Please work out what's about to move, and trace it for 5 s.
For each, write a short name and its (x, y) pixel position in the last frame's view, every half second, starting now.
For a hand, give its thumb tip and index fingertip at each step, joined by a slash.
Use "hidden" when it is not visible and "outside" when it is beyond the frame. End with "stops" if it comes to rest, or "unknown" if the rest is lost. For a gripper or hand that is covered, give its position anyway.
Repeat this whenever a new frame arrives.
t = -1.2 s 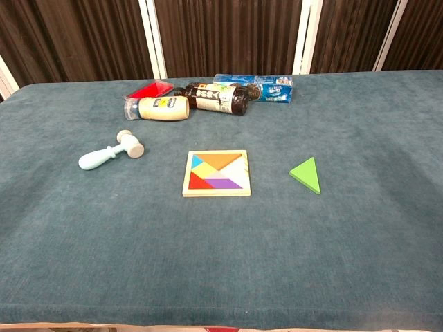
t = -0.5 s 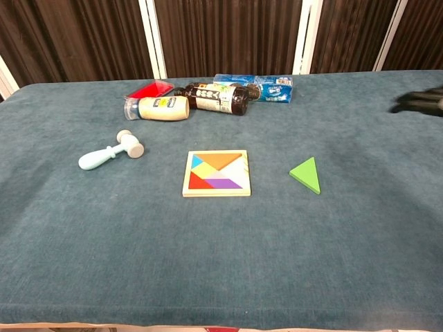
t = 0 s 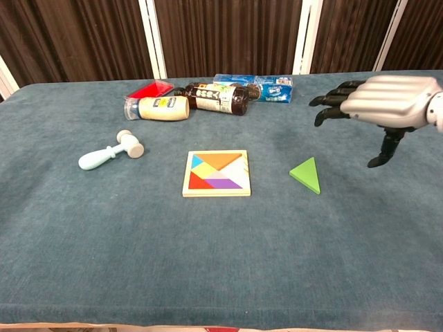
green triangular tangram piece: (307, 174) (307, 174) (307, 174) (298, 160) (245, 145) (234, 151) (235, 159) (235, 164) (236, 167) stops
right robot hand: (369, 165)/(317, 125) (323, 186)/(287, 160) (318, 185)/(290, 166) (308, 171)/(281, 152) (256, 156)/(229, 137) (245, 161)/(219, 143) (245, 167)/(220, 150) (245, 173)/(219, 156) (246, 175)/(220, 159) stops

